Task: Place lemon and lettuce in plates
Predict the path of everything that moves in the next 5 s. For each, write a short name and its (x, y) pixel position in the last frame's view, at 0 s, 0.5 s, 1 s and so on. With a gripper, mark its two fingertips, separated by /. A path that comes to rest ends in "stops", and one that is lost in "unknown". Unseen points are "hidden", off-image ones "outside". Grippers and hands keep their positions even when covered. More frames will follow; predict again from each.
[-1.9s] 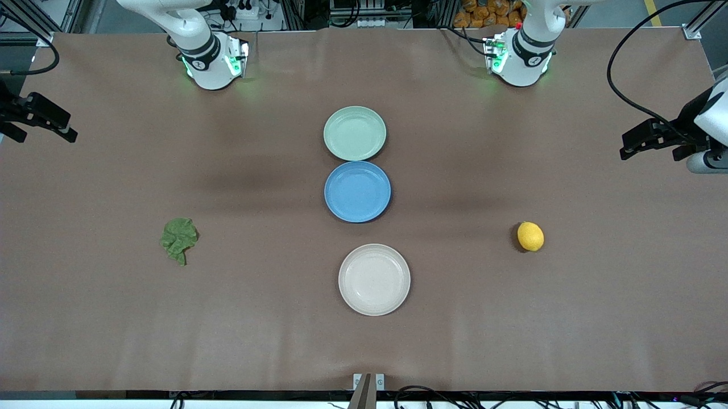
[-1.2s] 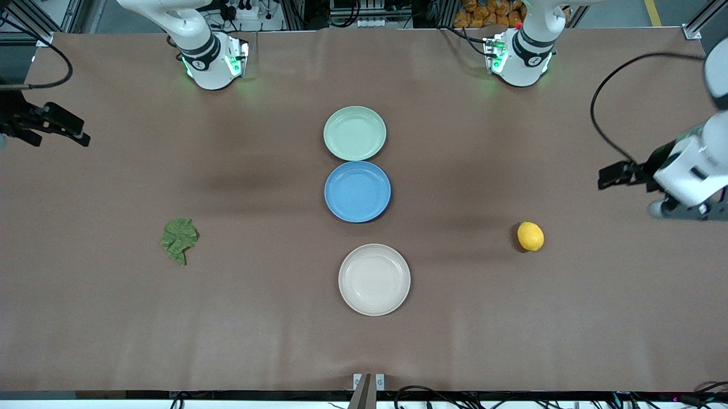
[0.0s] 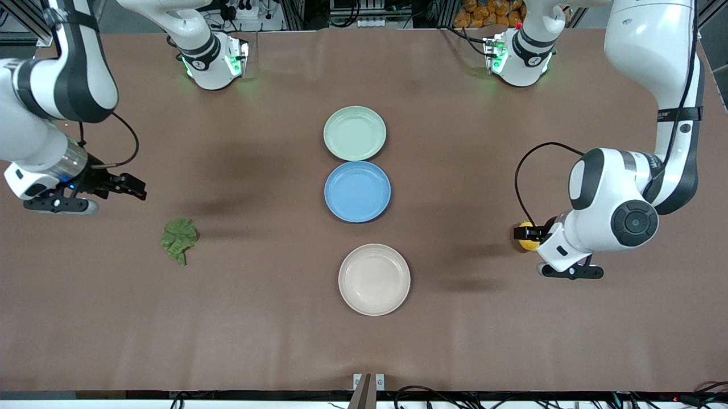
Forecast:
green lettuce leaf: (179, 239) (179, 239) (179, 239) (179, 239) (179, 239) (179, 239) (180, 239) (179, 239) (181, 240) (206, 233) (244, 212)
yellow lemon: (530, 236) (530, 236) (530, 236) (530, 236) (530, 236) (530, 236) (530, 236) (529, 237) (529, 237) (527, 243) (517, 254)
robot's left gripper: (520, 236)/(554, 237) (516, 233)/(549, 234) (511, 236)/(543, 237) (517, 236)/(548, 238) (519, 237)/(541, 239) (519, 237)/(541, 239) (518, 238)/(540, 240) (517, 239)/(539, 240) (517, 239)/(539, 240) (518, 244)/(540, 245) (510, 256)/(532, 255)
robot's right gripper: (108, 195)/(143, 197) (129, 218)/(160, 220) (142, 227)/(172, 229) (150, 230)/(179, 233) (158, 232)/(185, 236) (160, 234)/(186, 237) (165, 236)/(187, 239) (171, 238)/(176, 239) (179, 238)/(179, 238) (197, 232)/(198, 232) (238, 211)/(239, 211)

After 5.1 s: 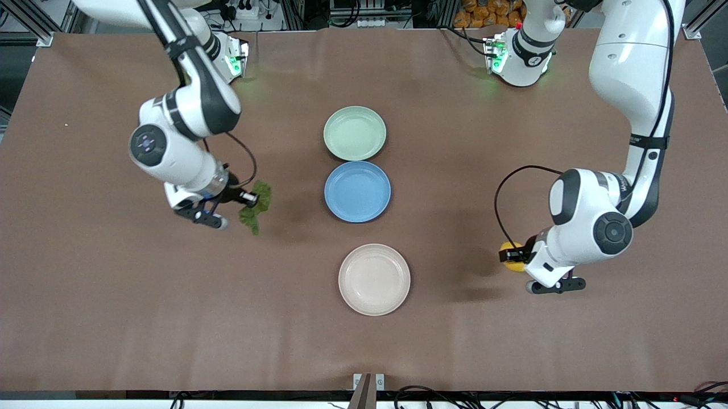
green lettuce leaf: (255, 206) (323, 157) (352, 134) stops
yellow lemon: (514, 257) (475, 252) (454, 252) (437, 261) (421, 266) (404, 267) (395, 273) (374, 282) (355, 270) stops
robot's left gripper: (502, 259)/(524, 256) (464, 254)/(487, 250) (443, 256)/(465, 250) (429, 262)/(450, 255) (400, 273)/(418, 264) (387, 272)/(405, 263) (383, 275)/(403, 265) (378, 275)/(402, 264) (379, 275)/(406, 266) (412, 274)/(442, 267) (468, 258)/(502, 251)
robot's right gripper: (253, 201)/(254, 202) (322, 152)/(323, 153) (353, 123)/(354, 123) (349, 127)/(357, 130) (328, 122)/(354, 135) (271, 109)/(305, 122) (182, 132)/(222, 144) (121, 150)/(161, 163) (83, 154)/(124, 163) (49, 153)/(94, 157) (44, 152)/(90, 154)

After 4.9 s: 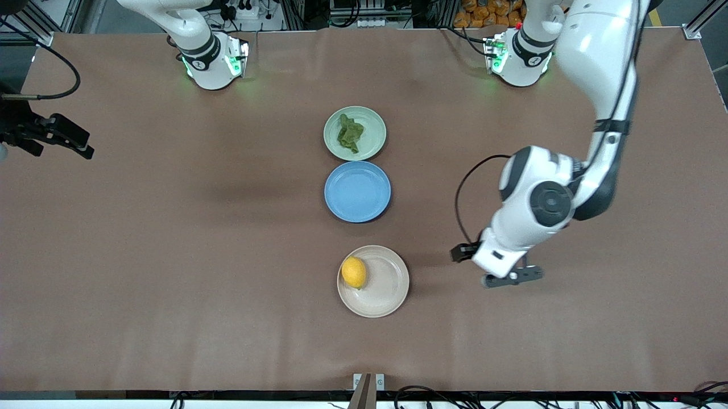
robot's left gripper: (460, 259)/(493, 253) (515, 231)/(547, 221) (541, 197)/(573, 190) (526, 177)/(559, 172) (539, 186)/(576, 183) (576, 161)/(620, 157) (583, 160)/(629, 156) (598, 164)/(643, 160) (609, 147)/(657, 146) (602, 145)/(650, 146) unknown

